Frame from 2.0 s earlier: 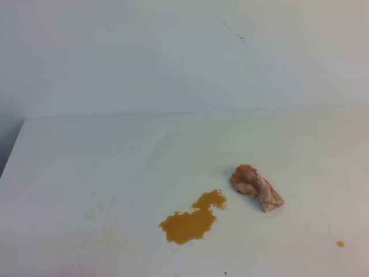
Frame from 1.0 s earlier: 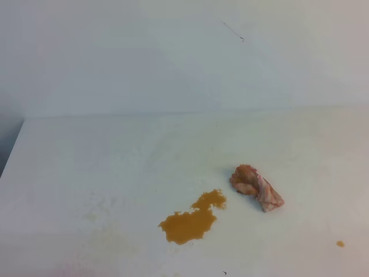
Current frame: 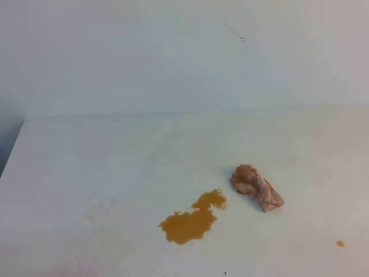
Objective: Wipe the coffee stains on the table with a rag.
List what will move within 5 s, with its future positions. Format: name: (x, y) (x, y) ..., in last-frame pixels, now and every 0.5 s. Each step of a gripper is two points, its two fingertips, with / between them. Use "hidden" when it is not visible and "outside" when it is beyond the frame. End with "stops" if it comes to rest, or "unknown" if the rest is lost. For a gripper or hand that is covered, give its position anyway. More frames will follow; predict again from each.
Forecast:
black robot gripper: outside outside outside outside outside outside outside (303, 186)/(302, 177) (277, 168)/(272, 156) (272, 159)/(261, 148) (253, 172)/(246, 154)

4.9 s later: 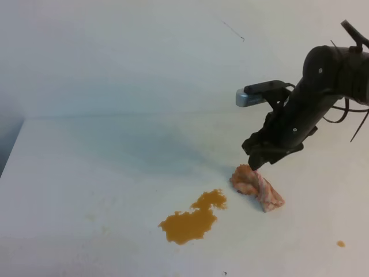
crumpled pink rag: (257, 188) (254, 189) (216, 192) (175, 230) (173, 235) (212, 201) (226, 182) (239, 162) (230, 168) (211, 184) (214, 144)
black robot gripper: (253, 168)/(246, 151) (251, 192)/(245, 177) (218, 193)/(213, 182) (177, 231)/(172, 220) (175, 235)/(169, 224) (215, 201)/(210, 191) (228, 182)/(222, 173) (240, 163)/(235, 154) (229, 170)/(224, 162) (208, 185)/(204, 177) (213, 145)/(208, 137)

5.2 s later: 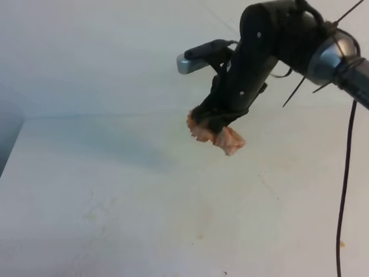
crumpled pink rag: (214, 131) (265, 104) (253, 107) (248, 130) (243, 153) (241, 162) stops
black robot gripper: (215, 132)/(210, 123) (265, 102)/(261, 94) (254, 105)/(250, 96) (299, 92)/(294, 80) (344, 78)/(339, 64) outside outside outside outside outside outside

